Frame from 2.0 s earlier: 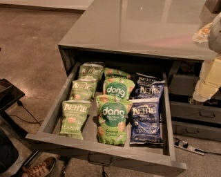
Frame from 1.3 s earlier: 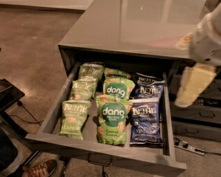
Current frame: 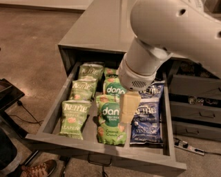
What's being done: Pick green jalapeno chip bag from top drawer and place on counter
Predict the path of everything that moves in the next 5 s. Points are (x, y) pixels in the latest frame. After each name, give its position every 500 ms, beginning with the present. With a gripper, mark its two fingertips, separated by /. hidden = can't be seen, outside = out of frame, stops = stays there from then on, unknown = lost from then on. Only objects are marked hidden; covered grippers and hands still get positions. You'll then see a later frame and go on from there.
robot gripper: (124, 124)/(118, 73) (97, 136)/(96, 84) (82, 139)/(84, 88) (76, 141)/(79, 91) (70, 141)/(78, 95) (71, 139)/(80, 95) (71, 138)/(82, 96) (72, 138)/(82, 96) (73, 137)/(81, 97) (74, 137)/(81, 97) (71, 132)/(84, 97)

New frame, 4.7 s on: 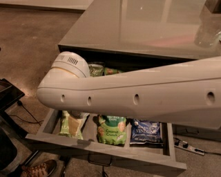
robot gripper: (74, 137)/(81, 97) (70, 129)/(86, 97) (66, 125)/(87, 98) (62, 125)/(86, 101) (59, 129)/(84, 104) (54, 134)/(81, 110) (51, 134)/(79, 111) (48, 131)/(78, 110) (48, 126)/(81, 109) (51, 122)/(85, 110) (55, 123)/(89, 113)

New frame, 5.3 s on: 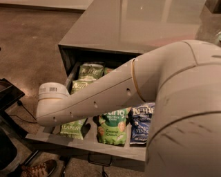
green jalapeno chip bag: (74, 119) (74, 119) (74, 119) (73, 120) (75, 119) (78, 119) (83, 114) (77, 110) (72, 108) (77, 102) (90, 90)
robot gripper: (55, 124)/(89, 115) (57, 125)/(88, 116) (61, 124)/(84, 117) (66, 122)/(78, 118) (69, 121)/(78, 117) (71, 119)/(80, 116) (71, 113)/(81, 110) (66, 111)/(76, 107) (61, 109)/(71, 105) (67, 103)/(76, 99) (79, 91)/(88, 86)

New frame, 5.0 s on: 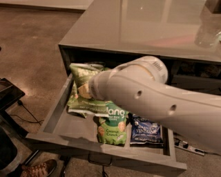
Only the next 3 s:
green jalapeno chip bag: (90, 90) (104, 79) (117, 75) (121, 79) (126, 80) (143, 74) (160, 68)
robot gripper: (79, 91)/(88, 86) (94, 81)/(101, 77) (110, 75)/(115, 71) (112, 79)/(118, 74) (116, 79)/(121, 75) (134, 73)/(138, 69) (152, 65)/(155, 62)

